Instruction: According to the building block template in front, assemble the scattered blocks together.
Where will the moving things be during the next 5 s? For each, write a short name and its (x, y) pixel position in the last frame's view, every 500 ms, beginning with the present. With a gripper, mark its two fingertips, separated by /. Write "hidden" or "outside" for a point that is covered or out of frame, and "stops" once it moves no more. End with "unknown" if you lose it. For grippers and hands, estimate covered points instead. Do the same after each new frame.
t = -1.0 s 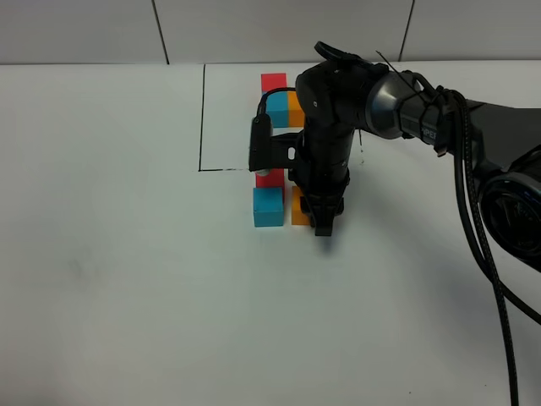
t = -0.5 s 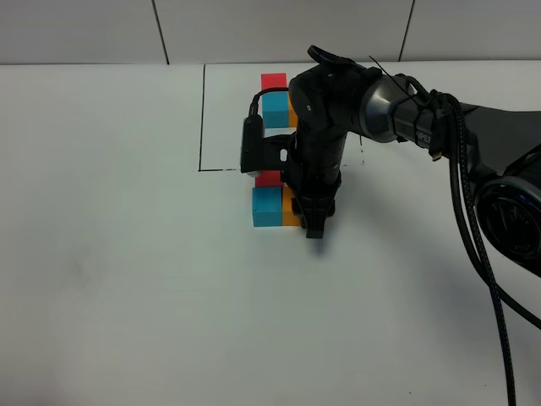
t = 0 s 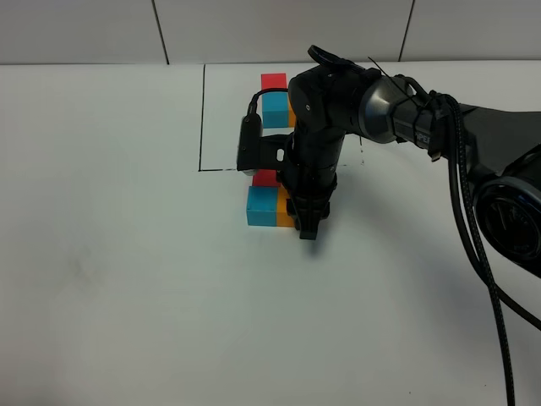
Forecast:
black robot gripper: (308, 237)/(308, 205) (308, 238)/(308, 205) (310, 232)/(311, 204) (313, 221)/(316, 202) (374, 175)/(388, 163) outside outside outside outside outside outside

